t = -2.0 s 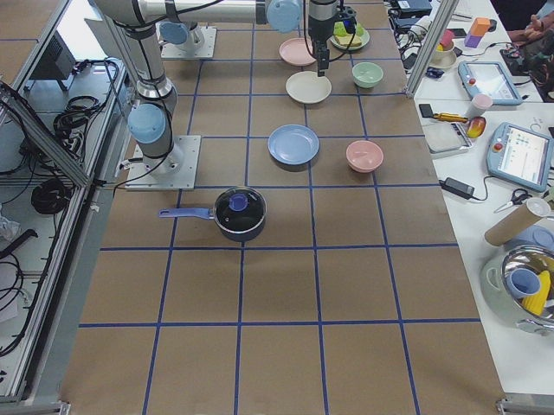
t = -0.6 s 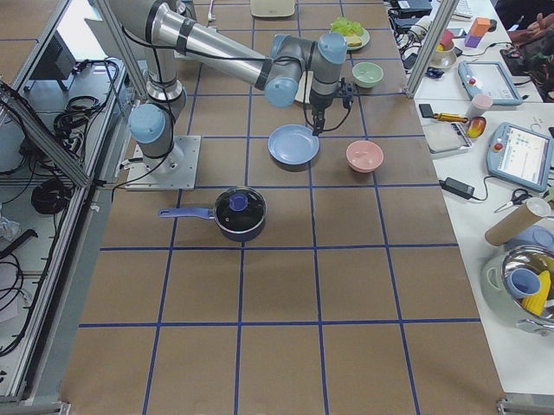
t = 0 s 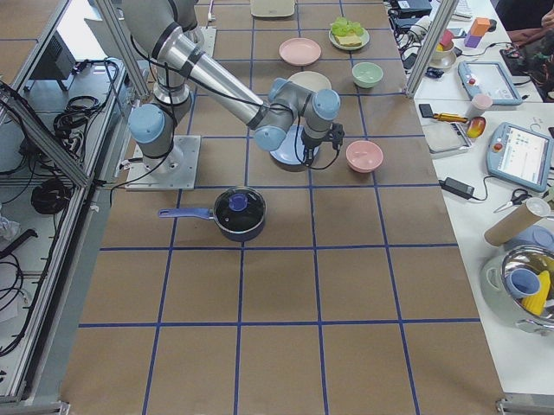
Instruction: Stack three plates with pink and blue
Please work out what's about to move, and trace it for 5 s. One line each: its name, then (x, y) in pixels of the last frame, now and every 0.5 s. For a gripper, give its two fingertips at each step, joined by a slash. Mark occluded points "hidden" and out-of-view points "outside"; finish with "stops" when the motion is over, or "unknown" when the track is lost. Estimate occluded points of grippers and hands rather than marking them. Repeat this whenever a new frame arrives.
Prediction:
blue plate: (293, 144) (293, 144) (293, 144) (293, 144) (294, 144) (295, 144) (296, 144) (300, 143) (304, 142) (308, 140) (314, 138)
pink plate: (299, 51) (299, 51) (299, 51) (299, 51) (299, 51) (299, 51) (299, 51) (298, 51) (304, 44) (310, 43) (310, 58)
robot's left gripper: outside outside outside outside (289, 1)/(288, 12) (282, 38)/(279, 50) (286, 52)/(280, 62) (286, 59)/(283, 63) (292, 55)/(292, 56) (307, 45)/(307, 46) (313, 59)/(313, 59)
robot's right gripper: (306, 144)/(305, 162) (300, 151)/(299, 168) (299, 153)/(298, 170) (299, 154)/(297, 171) (298, 155)/(297, 171) (297, 161)/(297, 167) (298, 163)/(298, 164) (300, 163)/(300, 164) (304, 161)/(304, 162) (306, 160)/(306, 161) (311, 158)/(311, 159)

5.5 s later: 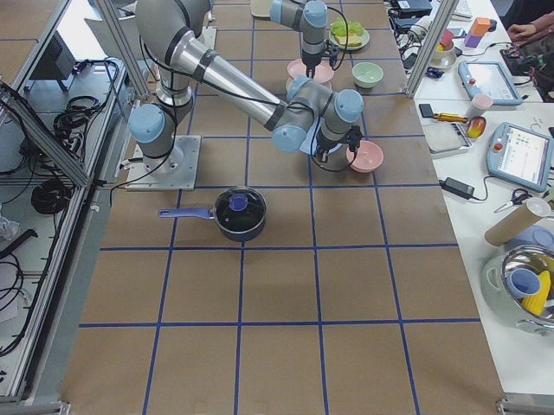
blue plate: (319, 136) (319, 132) (320, 127) (319, 109) (316, 90) (313, 86) (310, 85) stops
pink plate: (311, 72) (309, 80) (308, 87) hidden (308, 87) stops
robot's left gripper: (311, 81)/(311, 82) (307, 91)/(307, 91) (312, 73)/(311, 82) (317, 25)/(317, 39) outside/(312, 5) outside outside stops
robot's right gripper: (317, 155)/(317, 155) (317, 153)/(317, 153) (317, 147)/(317, 147) (315, 127)/(315, 127) (313, 103)/(312, 103) (307, 94)/(306, 95) (307, 95)/(306, 99) (330, 83)/(326, 98) (342, 72)/(344, 91) (330, 46)/(334, 64) (327, 46)/(331, 63)

